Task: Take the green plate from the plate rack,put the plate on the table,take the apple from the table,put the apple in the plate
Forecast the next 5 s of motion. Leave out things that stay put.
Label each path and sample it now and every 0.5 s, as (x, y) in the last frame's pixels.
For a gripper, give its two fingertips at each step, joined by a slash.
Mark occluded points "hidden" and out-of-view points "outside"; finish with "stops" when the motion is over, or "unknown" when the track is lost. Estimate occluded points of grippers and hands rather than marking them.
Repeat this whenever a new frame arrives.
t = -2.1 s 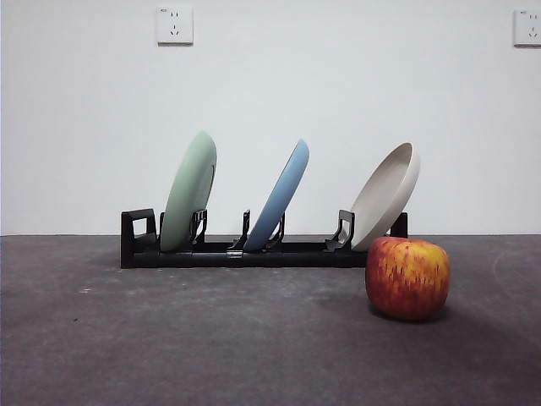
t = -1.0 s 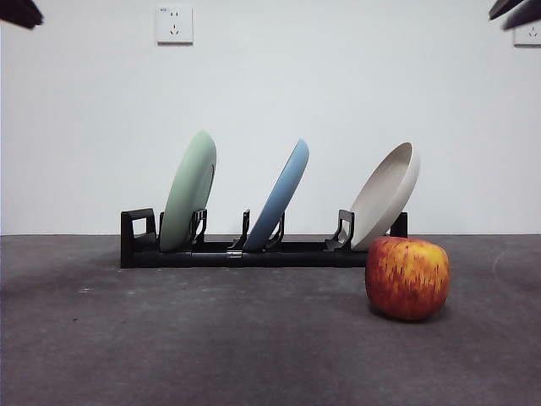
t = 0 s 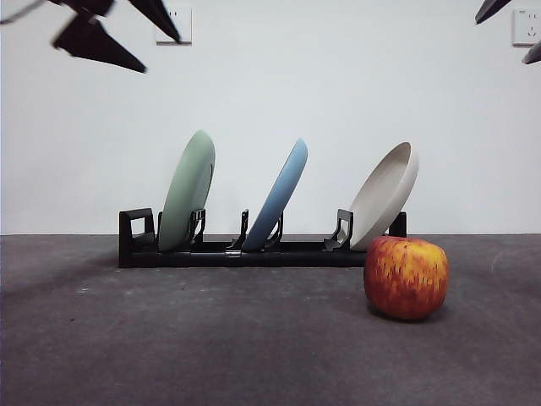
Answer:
green plate: (188, 191) (189, 190) (190, 189) (190, 110) (88, 2) (123, 7) (198, 234) (233, 301) stops
red and yellow apple: (407, 278) (407, 278) (407, 278) (407, 278) (407, 278) (407, 278) (407, 278) (407, 278) (407, 278) (408, 278) (405, 263)
left gripper: (146, 71)/(180, 42) (183, 103)/(205, 86) (203, 137)/(207, 134) (209, 59)/(212, 57) outside outside (267, 280)/(270, 271) (292, 326)/(295, 309) outside outside outside
right gripper: (476, 23)/(523, 63) (476, 24)/(524, 63) (477, 25)/(524, 63) (478, 25)/(524, 63) (478, 25)/(524, 63) (478, 25)/(524, 63) (478, 25)/(523, 62) (475, 24)/(522, 62) (412, 65)/(488, 114) (369, 246)/(447, 253) (365, 279)/(443, 264)

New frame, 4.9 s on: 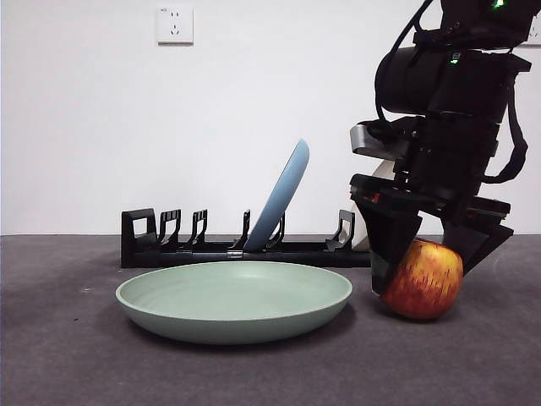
red and yellow apple: (419, 278) (307, 157) (247, 270) stops
left gripper: outside outside outside outside outside outside outside outside (49, 67)/(59, 58) (21, 45)/(31, 38) outside
right gripper: (379, 295)/(457, 278) (269, 167)/(342, 166) (207, 290)/(282, 267) (208, 294)/(283, 271) (195, 293)/(281, 280) (203, 130)/(281, 144) (270, 0)/(347, 3) outside (440, 97)/(444, 106) stops

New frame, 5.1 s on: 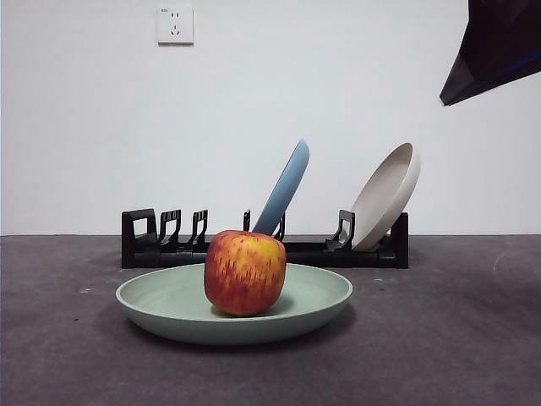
right gripper: (440, 97)/(445, 106) (441, 97)/(445, 106) (459, 82)/(463, 91) (488, 58)/(492, 65) outside outside outside outside outside outside outside

